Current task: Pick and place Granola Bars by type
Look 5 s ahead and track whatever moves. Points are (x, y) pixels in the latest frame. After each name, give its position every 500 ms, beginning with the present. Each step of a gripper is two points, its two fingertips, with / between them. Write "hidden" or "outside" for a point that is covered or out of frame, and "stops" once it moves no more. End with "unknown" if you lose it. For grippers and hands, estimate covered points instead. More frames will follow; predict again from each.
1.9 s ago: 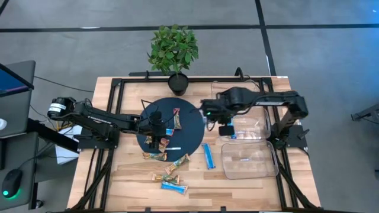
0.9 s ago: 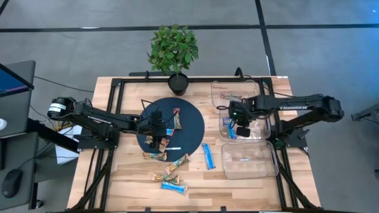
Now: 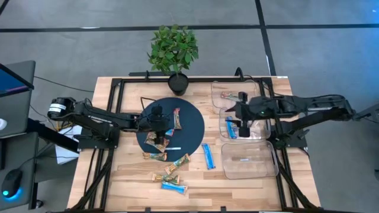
granola bar with pale blue back: (156, 144) (156, 144) (156, 144) (157, 145) (159, 145) (168, 144) (177, 143) (190, 140) (211, 143) (226, 148) (230, 153)
robot's left gripper: (171, 121)/(171, 127) (168, 123)/(167, 130) (160, 135)/(159, 142) (159, 142)/(158, 149) (160, 143)/(158, 150) (159, 144)/(159, 148) (168, 143)/(167, 147) (196, 138)/(195, 142) (219, 144)/(217, 148) (235, 150)/(233, 154) (235, 155)/(232, 159)
robot's right gripper: (225, 120)/(225, 113) (223, 133)/(222, 125) (224, 141)/(222, 133) (225, 144)/(223, 136) (228, 135)/(227, 128) (231, 134)/(230, 126) (231, 124)/(232, 117) (236, 104)/(241, 98) (245, 94)/(251, 90) (252, 94)/(258, 90) (250, 95)/(257, 92)

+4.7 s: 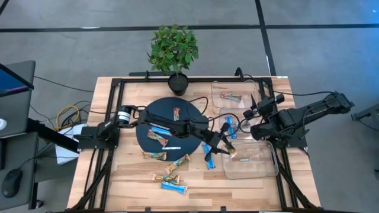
granola bar with pale blue back: (229, 149) (231, 155) (233, 161) stops
robot's left gripper: (236, 151)/(233, 155) (236, 156)/(232, 161) (235, 146)/(229, 155) (202, 135)/(198, 143) (172, 140)/(169, 149) (166, 121)/(167, 130) (162, 115)/(164, 124) (162, 116)/(164, 124) (153, 112)/(156, 120) stops
robot's right gripper: (251, 94)/(258, 91) (250, 95)/(257, 92) (250, 96)/(256, 92) (244, 101)/(250, 96) (230, 114)/(234, 108) (207, 130)/(206, 123) (203, 129)/(201, 122) (188, 135)/(185, 129) (174, 123)/(175, 117) (175, 120)/(177, 114) (176, 117)/(178, 112)

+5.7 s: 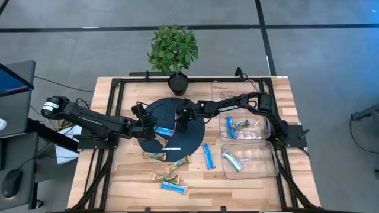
robot's right gripper: (176, 120)/(177, 115) (176, 122)/(176, 116) (185, 121)/(183, 115) (182, 127)/(178, 122) (184, 127)/(177, 121) (183, 128)/(176, 122) (183, 127)/(176, 121) (182, 129)/(175, 123) (183, 130)/(176, 124) (180, 126)/(177, 124) (179, 124)/(178, 123)

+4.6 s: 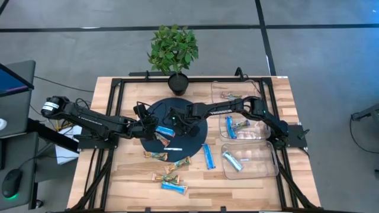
robot's right gripper: (179, 125)/(178, 124) (179, 124)/(178, 123) (178, 122)/(178, 122) (182, 121)/(182, 121) (184, 119)/(182, 115) (183, 123)/(179, 114) (184, 122)/(180, 115) (183, 120)/(182, 116) (183, 117)/(183, 116) (184, 118)/(184, 117) (188, 114)/(187, 113)

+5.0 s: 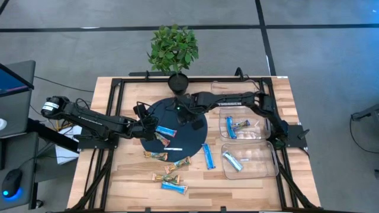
red-ended granola bar: hidden hidden hidden (229, 92) (226, 104) stops
robot's left gripper: (154, 113)/(157, 121) (154, 113)/(157, 121) (154, 113)/(157, 121) (154, 113)/(158, 121) (155, 113)/(158, 121) (157, 116)/(159, 125) (172, 131)/(170, 141) (189, 137)/(186, 145) (198, 141)/(194, 149) (207, 149)/(201, 156) (212, 151)/(206, 157)
robot's right gripper: (188, 114)/(187, 113) (208, 93)/(208, 92) (225, 86)/(226, 84) (230, 93)/(230, 91) (229, 92)/(231, 88) (212, 103)/(211, 99) (217, 128)/(215, 123) (225, 131)/(223, 125) (224, 132)/(222, 127) (223, 137)/(220, 132) (224, 140)/(221, 135)

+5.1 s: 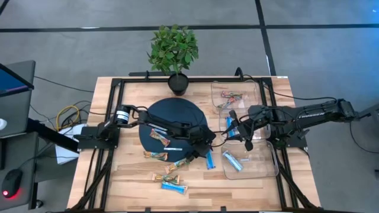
blue granola bar: (208, 156) (207, 154) (207, 154) (209, 150) (210, 147) (209, 147) (209, 150) (215, 142) (223, 131) (232, 119) (234, 121)
robot's left gripper: (213, 150)/(206, 157) (209, 148)/(204, 155) (209, 147)/(204, 153) (210, 145)/(207, 149) (211, 142)/(208, 146) (209, 142)/(206, 146) (210, 146)/(207, 150) (216, 135)/(214, 140) (225, 122)/(224, 127) (231, 113)/(231, 118) (233, 112)/(233, 118)
robot's right gripper: (224, 140)/(221, 135) (224, 140)/(221, 135) (223, 139)/(221, 135) (223, 139)/(221, 135) (221, 133)/(219, 128) (221, 132)/(220, 127) (222, 135)/(221, 130) (225, 130)/(224, 125) (238, 125)/(237, 119) (241, 123)/(240, 117) (241, 123)/(240, 118)

